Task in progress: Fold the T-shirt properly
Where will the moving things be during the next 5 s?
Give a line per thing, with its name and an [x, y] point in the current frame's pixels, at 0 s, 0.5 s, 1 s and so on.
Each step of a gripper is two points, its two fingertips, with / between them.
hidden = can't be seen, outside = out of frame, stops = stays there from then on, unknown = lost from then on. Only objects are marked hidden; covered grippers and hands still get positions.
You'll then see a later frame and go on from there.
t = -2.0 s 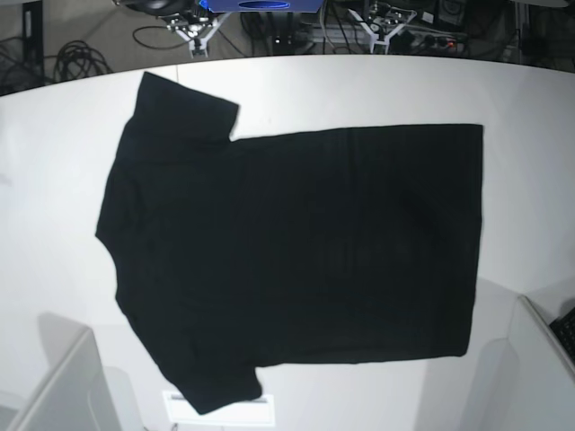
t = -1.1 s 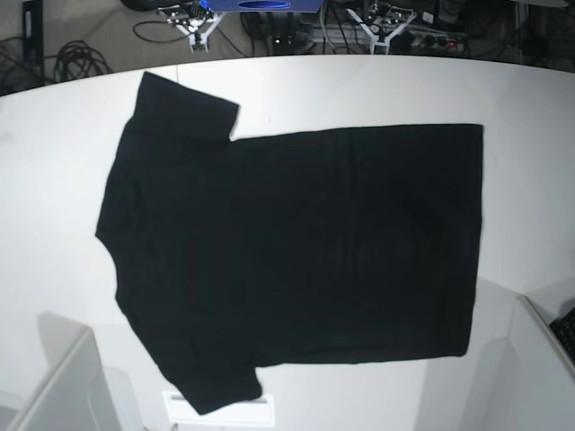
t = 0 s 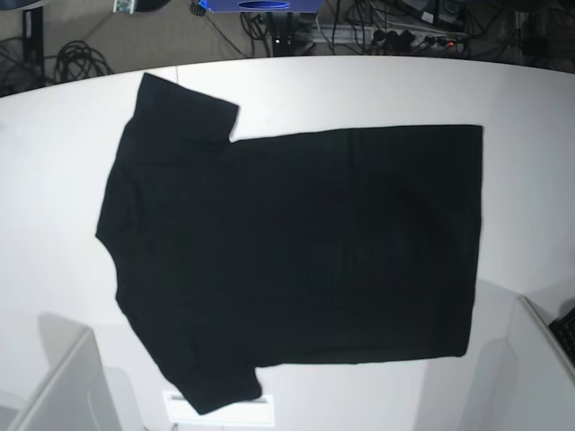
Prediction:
black T-shirt: [280, 242] [280, 242] [280, 242] [280, 242] [280, 242] [280, 242] [280, 242] [286, 233] [284, 211] [285, 217] [288, 226]
robot's left gripper: outside [477, 72]/[477, 72] [496, 108]/[469, 109] [486, 120]/[458, 124] [491, 119]/[470, 130] [491, 140]/[474, 155] [467, 151]/[463, 154] [473, 139]/[472, 140] [471, 119]/[471, 119] [467, 148]/[466, 149] [461, 174]/[461, 174]
robot's right gripper: outside [97, 85]/[97, 85] [123, 144]/[108, 131] [123, 138]/[110, 122] [155, 134]/[140, 121] [149, 122]/[147, 121] [149, 121]/[149, 120] [139, 114]/[139, 113] [144, 88]/[144, 88] [139, 125]/[138, 125] [137, 168]/[136, 167]

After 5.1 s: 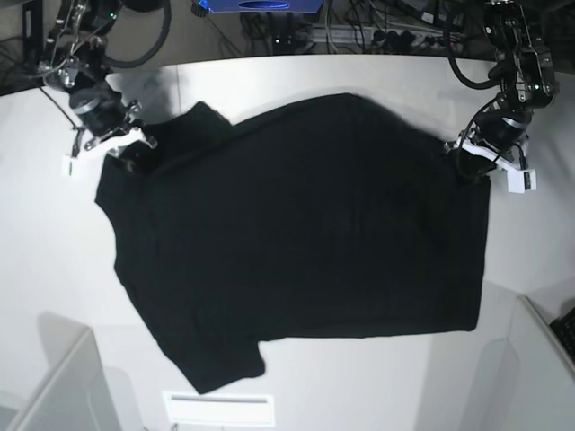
black T-shirt: [288, 229] [290, 246] [293, 258] [292, 260] [292, 260] [292, 260] [292, 260] [292, 260] [292, 260] [292, 260] [289, 251]
robot's left gripper: [461, 184]/[460, 184] [473, 191]/[472, 192] [476, 202]/[476, 203] [476, 212]/[475, 213] [477, 209]/[477, 210] [486, 221]/[473, 232] [505, 214]/[486, 234] [508, 159]/[497, 182] [484, 181]/[473, 204] [483, 184]/[474, 207] [475, 181]/[474, 183]
robot's right gripper: [142, 177]/[141, 177] [140, 217]/[140, 216] [133, 238]/[132, 238] [146, 248]/[145, 248] [146, 250]/[145, 249] [139, 259]/[126, 246] [92, 202]/[83, 184] [116, 187]/[108, 163] [118, 200]/[112, 176] [117, 204]/[111, 183] [113, 180]/[113, 179]

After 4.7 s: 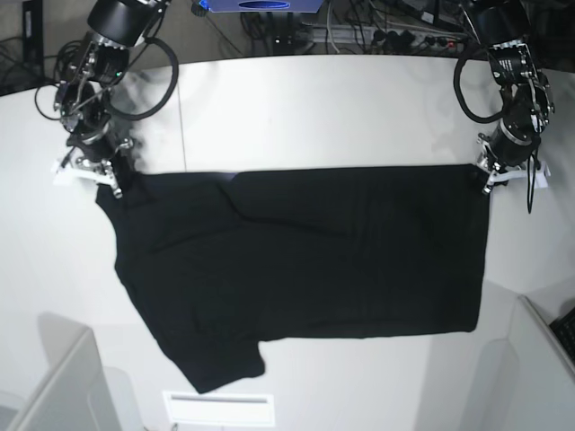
black T-shirt: [292, 260] [287, 246] [285, 221] [283, 198] [282, 178] stops
robot's left gripper: [478, 187]/[476, 193] [476, 173]/[475, 175] [476, 144]/[475, 145] [474, 114]/[473, 115] [475, 99]/[474, 100] [475, 99]/[474, 100] [516, 91]/[499, 115] outside/[552, 210] [541, 254]/[511, 272] [519, 279]/[487, 293] [518, 283]/[487, 298]
robot's right gripper: [117, 191]/[116, 184] [109, 171]/[109, 170] [104, 147]/[104, 146] [101, 115]/[101, 114] [103, 95]/[103, 94] [101, 92]/[101, 91] [72, 112]/[66, 94] [56, 192]/[46, 176] [74, 258]/[61, 243] [93, 286]/[78, 266] [136, 305]/[115, 290]

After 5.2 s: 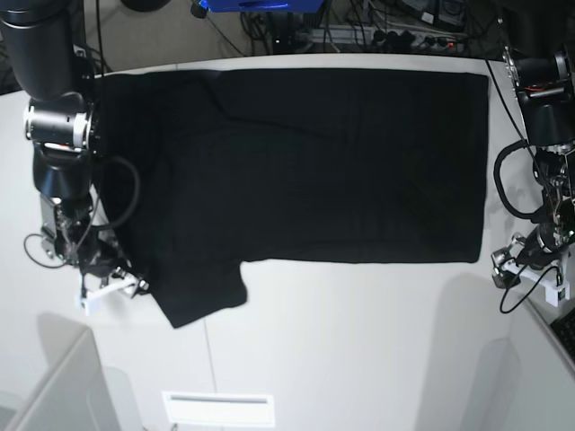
robot's left gripper: [525, 272]/[495, 286] [521, 265]/[491, 279] [522, 264]/[491, 279] [515, 254]/[479, 272] [485, 264]/[448, 279] [464, 264]/[453, 269] [450, 265]/[449, 265] [443, 270]/[442, 271] [453, 272]/[452, 272] [465, 257]/[464, 257] [467, 268]/[466, 268]
robot's right gripper: [144, 297]/[124, 282] [146, 288]/[127, 277] [142, 281]/[142, 280] [143, 280]/[143, 280] [144, 279]/[144, 279] [144, 279]/[143, 278] [142, 281]/[142, 281] [146, 286]/[145, 286] [139, 287]/[138, 287] [123, 279]/[123, 279] [117, 277]/[116, 277]

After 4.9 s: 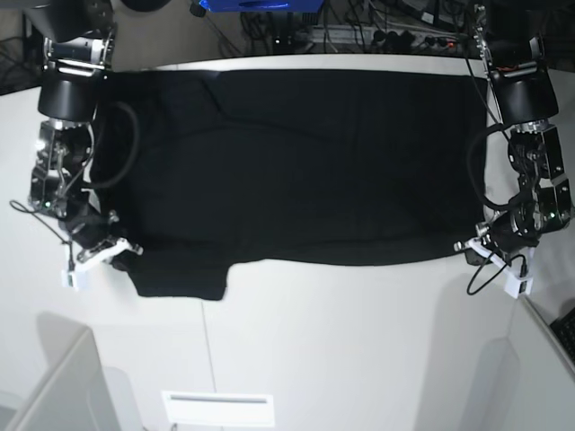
black T-shirt: [280, 171] [281, 165] [282, 159] [283, 154] [283, 144] [283, 134] [286, 130] stops
robot's left gripper: [467, 263]/[466, 263] [473, 249]/[472, 249] [477, 239]/[476, 239] [477, 237]/[476, 237] [491, 221]/[490, 221] [493, 202]/[492, 202] [491, 191]/[490, 191] [494, 176]/[493, 176] [492, 165]/[491, 165] [507, 163]/[475, 165] [482, 141]/[482, 141]
robot's right gripper: [126, 274]/[126, 274] [115, 266]/[115, 266] [114, 249]/[114, 249] [106, 235]/[106, 234] [98, 212]/[97, 212] [96, 190]/[96, 190] [100, 162]/[100, 162] [107, 150]/[106, 150] [106, 137]/[105, 137] [107, 147]/[95, 141] [129, 146]/[128, 146]

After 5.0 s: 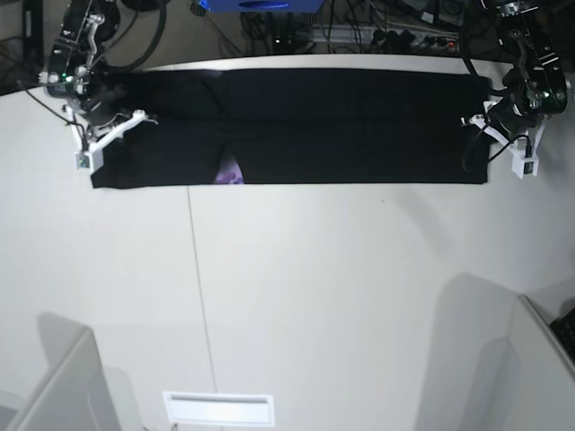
black T-shirt: [287, 127] [283, 163] [281, 184] [280, 198] [280, 198] [280, 198] [285, 198] [295, 198] [296, 199] [273, 199] [264, 199]
grey printed garment: hidden hidden hidden hidden hidden hidden hidden hidden [17, 252] [20, 241] [20, 241]
robot's left gripper: [482, 141]/[482, 141] [467, 172]/[467, 172] [472, 209]/[471, 209] [516, 197]/[516, 197] [520, 183]/[504, 191] [491, 195]/[461, 215] [465, 201]/[453, 208] [487, 202]/[485, 203] [466, 220]/[464, 220] [398, 218]/[396, 217] [348, 212]/[346, 211]
robot's right gripper: [129, 146]/[128, 146] [126, 168]/[126, 168] [122, 209]/[122, 209] [124, 196]/[123, 196] [163, 177]/[163, 177] [165, 175]/[165, 175] [164, 172]/[164, 172] [166, 180]/[165, 180] [160, 178]/[160, 178] stops

